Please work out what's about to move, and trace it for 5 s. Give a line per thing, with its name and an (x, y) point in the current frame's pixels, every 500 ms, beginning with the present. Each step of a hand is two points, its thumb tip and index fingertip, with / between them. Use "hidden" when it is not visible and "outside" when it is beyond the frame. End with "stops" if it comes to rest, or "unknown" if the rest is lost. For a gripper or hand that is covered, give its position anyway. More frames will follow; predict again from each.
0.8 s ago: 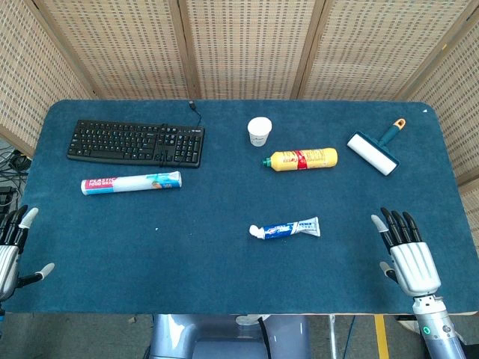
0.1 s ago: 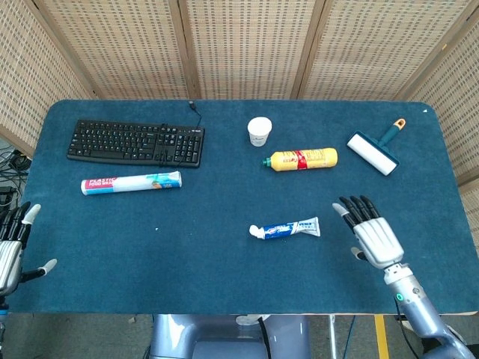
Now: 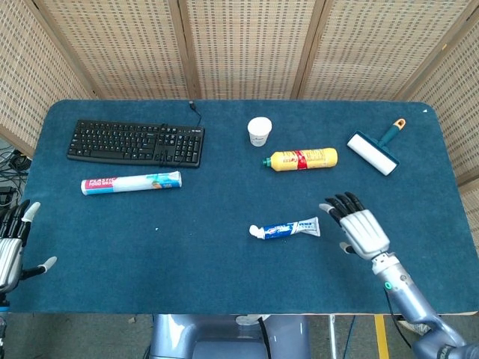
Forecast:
blue and white toothpaste tube: (286, 229) (286, 229) (286, 229) (287, 233) (281, 231) (259, 219) (236, 208) (221, 203) stops
left robot hand: (55, 258)/(39, 203) (58, 256)/(43, 201) (59, 255)/(44, 200) (60, 254)/(45, 200) (66, 255)/(52, 200) (115, 229)/(106, 171) (161, 206)/(157, 148) (189, 200)/(185, 147) (204, 199)/(199, 148) (213, 200)/(207, 152) (210, 198)/(204, 152)
right robot hand: (341, 244)/(320, 205) (308, 239)/(288, 212) (298, 241)/(281, 221) (296, 237)/(284, 224) (293, 236)/(282, 224) (272, 225)/(262, 212) (251, 215)/(241, 201) (235, 210)/(225, 196) (231, 210)/(221, 196) stops

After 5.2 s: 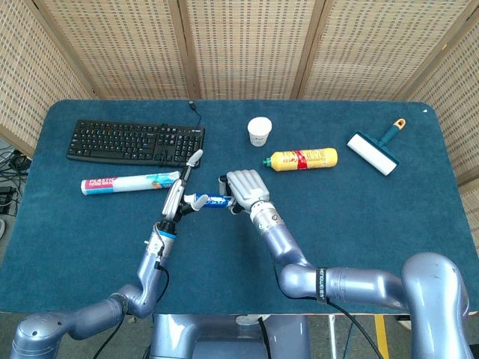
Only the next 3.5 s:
blue and white toothpaste tube: (220, 201) (219, 200) (217, 199) (224, 198) (225, 197) (237, 199) (263, 209) (259, 217)
left robot hand: (207, 197)/(201, 151) (200, 191)/(196, 149) (195, 186)/(192, 147) (202, 184)/(199, 147) (204, 182)/(201, 145) (180, 182)/(178, 142) (137, 188)/(127, 138) (111, 200)/(92, 147)
right robot hand: (231, 209)/(222, 194) (229, 207)/(219, 192) (229, 206)/(218, 191) (231, 206)/(220, 191) (232, 205)/(221, 191) (244, 206)/(234, 193) (271, 216)/(261, 196) (272, 227)/(260, 179)

